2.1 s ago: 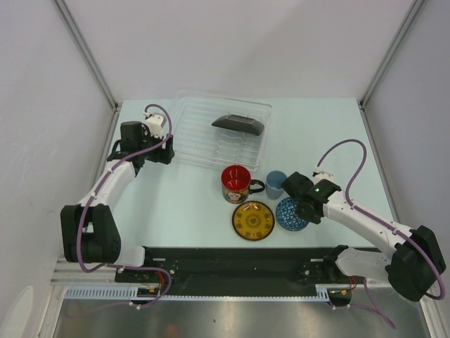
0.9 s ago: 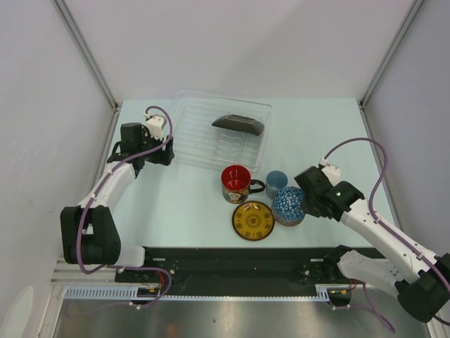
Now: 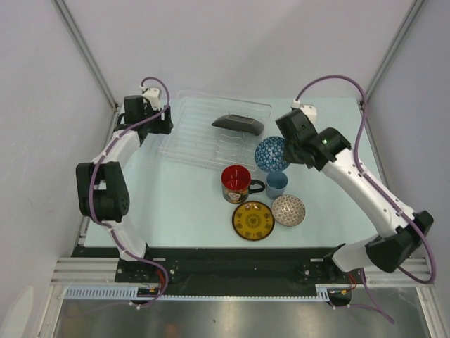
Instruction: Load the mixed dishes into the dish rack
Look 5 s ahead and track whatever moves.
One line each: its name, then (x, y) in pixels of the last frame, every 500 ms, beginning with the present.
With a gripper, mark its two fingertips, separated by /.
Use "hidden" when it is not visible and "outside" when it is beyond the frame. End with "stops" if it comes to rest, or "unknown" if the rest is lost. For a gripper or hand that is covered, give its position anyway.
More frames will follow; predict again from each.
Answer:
blue and red patterned bowl: (273, 154) (260, 139) (257, 141) (263, 142) (265, 143) (262, 144) hidden (266, 131) (264, 126) (260, 127) (258, 129)
black rectangular dish: (238, 125) (238, 125) (238, 125) (240, 126) (242, 126) (244, 124) (244, 122) (243, 116) (244, 112) stops
robot's left gripper: (155, 123)/(172, 125) (158, 138)/(173, 140) (159, 143)/(174, 145) (159, 151)/(173, 153) (162, 157)/(176, 159) (166, 160)/(179, 162) stops
robot's right gripper: (292, 155)/(292, 155) (276, 136)/(277, 136) (274, 136)/(275, 135) (281, 138)/(282, 138) (280, 139)/(280, 139) (277, 135)/(277, 135) (265, 129)/(266, 129) (267, 125)/(267, 125) (267, 119)/(267, 119) (259, 120)/(260, 120) (259, 122)/(262, 120)

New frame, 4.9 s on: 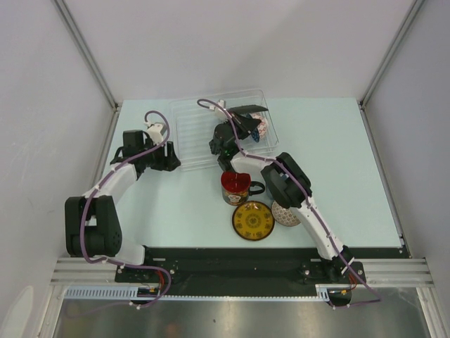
robot's left gripper: (167, 161)/(179, 162) (166, 160)/(179, 162) (166, 161)/(179, 162) (167, 159)/(179, 161) (168, 159)/(179, 160) (167, 158)/(179, 160) (167, 158)/(178, 160) (168, 163)/(176, 165) (168, 171)/(175, 174) (157, 143)/(173, 146) (167, 151)/(181, 150)
robot's right gripper: (260, 120)/(260, 119) (255, 126)/(262, 122) (250, 120)/(263, 116) (281, 123)/(281, 123) (281, 141)/(281, 141) (271, 138)/(271, 138) (266, 141)/(266, 141) (265, 142)/(265, 142) (264, 137)/(264, 137) stops

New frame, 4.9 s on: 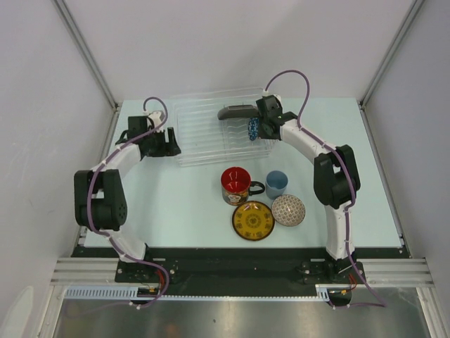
blue and red patterned bowl: (257, 127) (257, 128) (257, 128) (257, 129) (259, 133) (260, 137) (258, 133) (255, 129) (247, 128) (242, 131) (244, 135)
clear dish rack: (221, 127) (221, 129) (222, 130) (222, 132) (224, 134) (226, 137) (225, 137) (224, 137) (222, 137) (223, 138) (224, 142)
black rectangular dish: (244, 112) (244, 112) (244, 112) (245, 113) (247, 118) (249, 122) (248, 120) (245, 116) (242, 116) (243, 118) (246, 121)
robot's left gripper: (165, 152)/(180, 151) (176, 150)/(179, 150) (174, 154)/(177, 154) (173, 155)/(177, 157) (174, 157)/(178, 158) (174, 157)/(178, 159) (174, 159)/(178, 160) (172, 162)/(176, 163) stops
robot's right gripper: (264, 136)/(264, 136) (264, 135)/(264, 135) (267, 130)/(267, 130) (268, 126)/(268, 126) (271, 141)/(271, 141) (269, 146)/(269, 146) (267, 139)/(267, 139) (264, 135)/(264, 135) (262, 133)/(262, 133) (253, 143)/(253, 143) (260, 138)/(260, 138)

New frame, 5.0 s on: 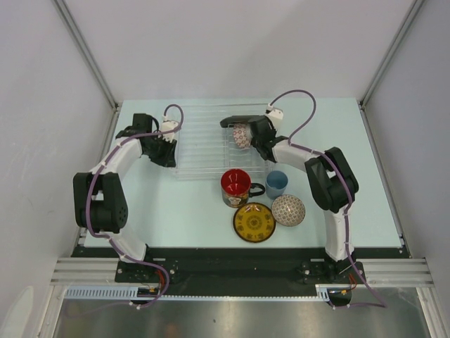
blue and red patterned bowl: (243, 135) (247, 138) (248, 138) (249, 138) (251, 139) (251, 141) (252, 143) hidden (255, 145) (257, 145) (259, 145)
clear dish rack: (224, 142) (226, 143) (227, 144) (227, 144) (228, 144) (228, 145) (229, 146) stops
black rectangular dish: (246, 121) (248, 121) (249, 120) (250, 120) (250, 121) (250, 125) (251, 131) stops
red mug: (238, 188) (236, 190) (236, 191) (236, 191) (236, 191) (236, 192) (236, 193) (235, 195) stops
light blue cup: (276, 184) (276, 184) (276, 184) (276, 184) (276, 184) (276, 186) (276, 188) (274, 190) (272, 193) stops
robot's right gripper: (259, 139)/(259, 139) (265, 137)/(265, 137) (266, 135)/(266, 135) (266, 137)/(269, 138) (270, 124)/(273, 126) (269, 138)/(272, 139) (250, 141)/(252, 141) (242, 145)/(244, 145) (234, 149)/(240, 148) (235, 148)/(241, 146) (237, 147)/(243, 146)

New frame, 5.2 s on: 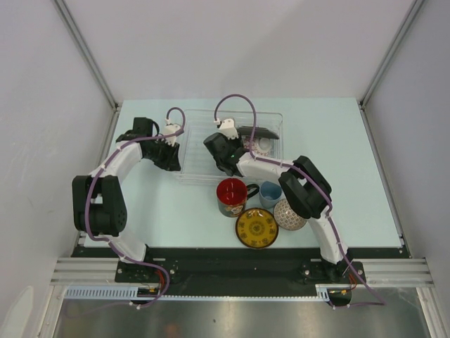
blue and red patterned bowl: (259, 145) (264, 144) hidden hidden hidden (269, 162) stops
robot's right gripper: (238, 147)/(244, 146) (242, 145)/(248, 145) (265, 137)/(271, 137) (267, 141)/(273, 140) (266, 139)/(273, 138) (292, 158)/(301, 159) (311, 224)/(319, 227) (306, 226)/(315, 230) (301, 221)/(315, 229) (300, 216)/(308, 221) (301, 219)/(301, 220)

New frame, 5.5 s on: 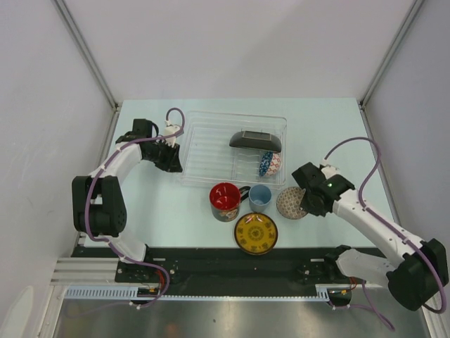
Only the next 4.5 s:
blue and red patterned bowl: (270, 163) (271, 163) (271, 163) (271, 163) hidden hidden (274, 149) (274, 145) stops
brown patterned bowl: (293, 203) (287, 174) (283, 165) (277, 168) (273, 169) (271, 167) (270, 167) hidden hidden (265, 166)
black rectangular dish: (255, 142) (256, 142) (257, 142) (257, 142) (258, 142) (261, 138) (262, 135) (262, 132) stops
robot's right gripper: (309, 210)/(309, 210) (305, 165)/(305, 165) (302, 160)/(302, 160) (294, 162)/(294, 162) (292, 164)/(292, 164) (288, 160)/(288, 160) (285, 155)/(285, 155) (281, 155)/(281, 155) (278, 155)/(278, 155) (273, 162)/(278, 155)

